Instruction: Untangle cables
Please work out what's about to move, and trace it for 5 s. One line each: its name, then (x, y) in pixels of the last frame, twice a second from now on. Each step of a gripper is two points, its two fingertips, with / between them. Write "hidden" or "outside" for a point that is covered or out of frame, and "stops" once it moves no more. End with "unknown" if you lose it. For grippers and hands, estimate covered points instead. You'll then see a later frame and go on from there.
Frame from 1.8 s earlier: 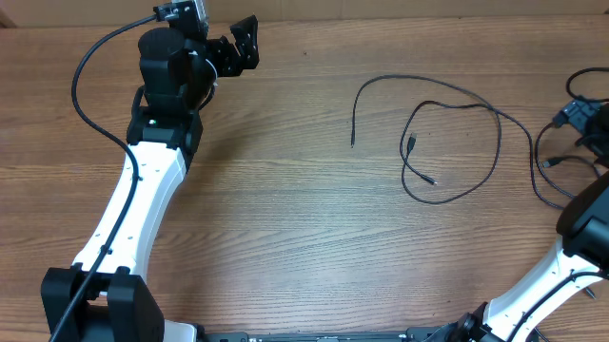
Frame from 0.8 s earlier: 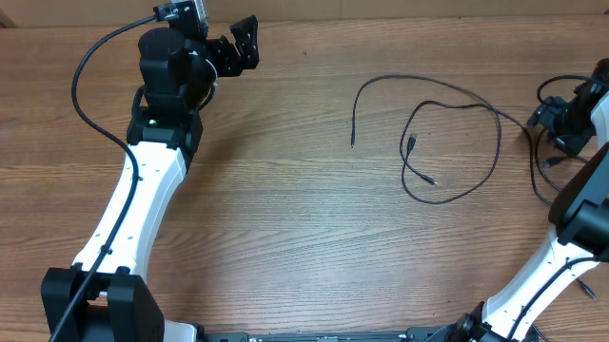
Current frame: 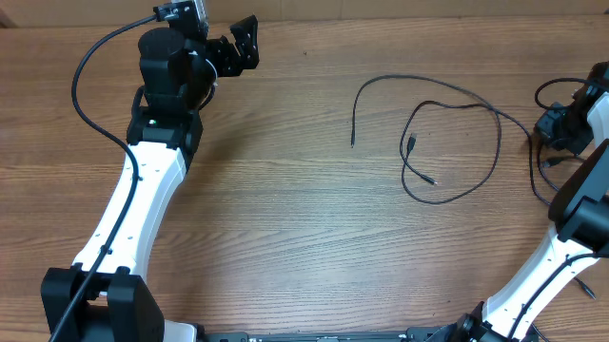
black cable with small silver plugs: (578, 215) (586, 200) (590, 191) (576, 189) (567, 187) stops
robot's right gripper: (546, 141)/(546, 141) (578, 96)/(578, 96) (600, 65)/(600, 65) outside outside (604, 71)/outside (588, 131)/outside outside outside outside outside

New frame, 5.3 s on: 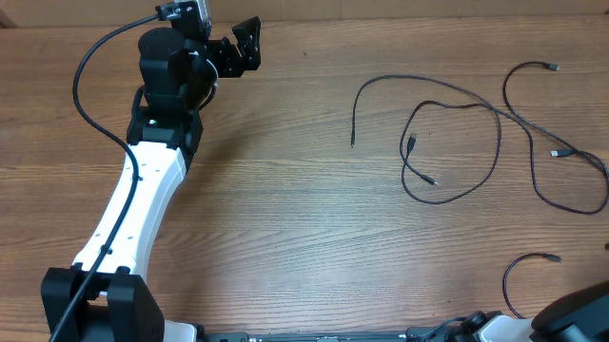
robot's right gripper: outside outside outside outside outside outside outside outside outside (604, 253)/outside (594, 235)/(602, 265)

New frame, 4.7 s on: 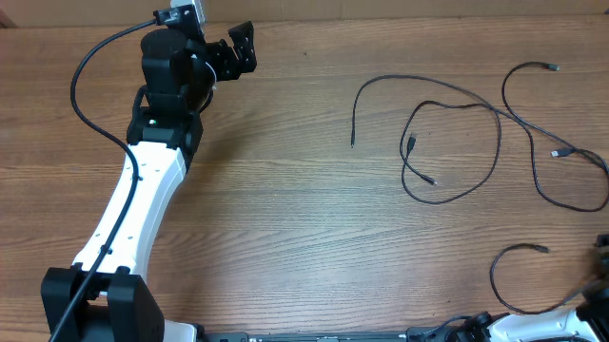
black cable with USB-A plug: (507, 154) (507, 154) (507, 154) (509, 152) (514, 144) (512, 136) stops
black cable with small silver plugs: (561, 184) (558, 180) (555, 175) (555, 157) (566, 122) (577, 96) (583, 96) (572, 98) (566, 95) stops
robot's right gripper: (601, 248)/(607, 277) (591, 231)/(599, 262) (587, 262)/(589, 272) (589, 222)/(589, 222) outside outside outside (607, 51)/(607, 51) (561, 57)/(586, 86) (574, 48)/(603, 81) (593, 106)/outside

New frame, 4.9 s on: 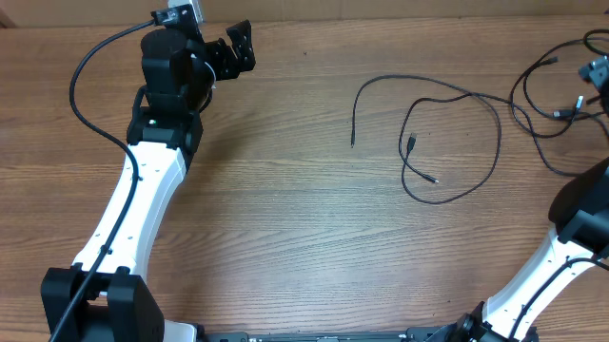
black cable with USB-A plug: (513, 137) (513, 137) (513, 137) (513, 137) (511, 141) (511, 145) (515, 155) (521, 170) (519, 186) (514, 197) (514, 197)
black cable with small silver plugs: (564, 90) (564, 90) (564, 90) (564, 90) (564, 90) (564, 94) (565, 101) stops
robot's right gripper: (593, 90)/outside (581, 137)/(593, 177) (559, 154)/(566, 192) (576, 169)/(580, 205) (579, 186)/(579, 188) (572, 195)/(572, 195) (587, 217)/(587, 217) outside outside outside (607, 138)/outside

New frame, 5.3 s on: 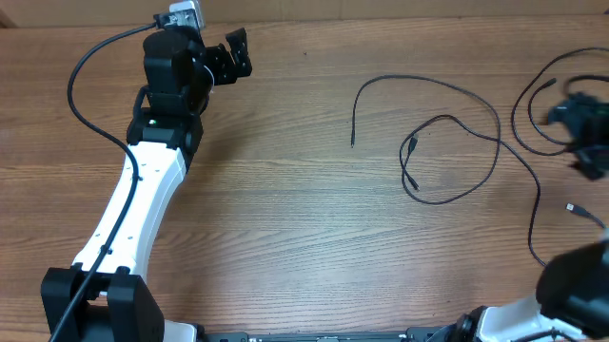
thin black cable with slim plug: (433, 139) (433, 139) (433, 139) (433, 139) (433, 139) (432, 138) (436, 131) (442, 118) (448, 117) (454, 128) (454, 128)
robot's left gripper: (197, 40)/(244, 33) (197, 42)/(244, 35) (198, 46)/(244, 39) (199, 54)/(245, 47) stops
robot's right gripper: (539, 126)/(570, 162) (480, 147)/(515, 175) (472, 156)/(507, 183) (474, 147)/(509, 175) (471, 158)/(499, 180) (484, 168)/(484, 168) (488, 163)/(488, 163) (527, 77)/(527, 77) (567, 4)/(567, 4) outside/(578, 13) outside/(578, 35)

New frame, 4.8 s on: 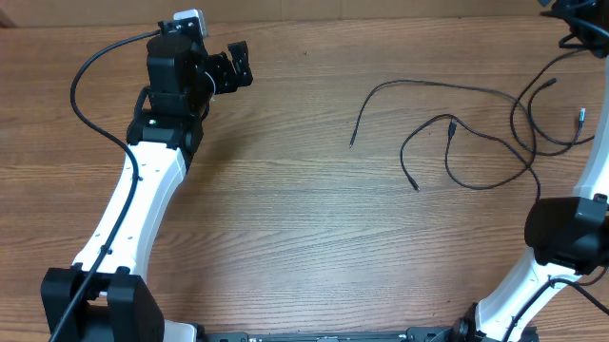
robot's left gripper: (199, 53)/(245, 46) (199, 53)/(245, 46) (199, 54)/(245, 46) (198, 53)/(246, 48) (199, 57)/(246, 53) (199, 61)/(246, 57) (200, 67)/(247, 63) (200, 70)/(247, 66) (200, 70)/(247, 67) (200, 70)/(247, 67) (149, 85)/(205, 82)
robot's right gripper: outside/(587, 26) outside/(534, 37) (399, 38)/(425, 74) (386, 76)/(410, 111) (400, 101)/(424, 133) (431, 111)/(460, 140) (432, 93)/(463, 122) outside/(451, 31) (493, 51)/(521, 89) (553, 71)/(587, 107) outside

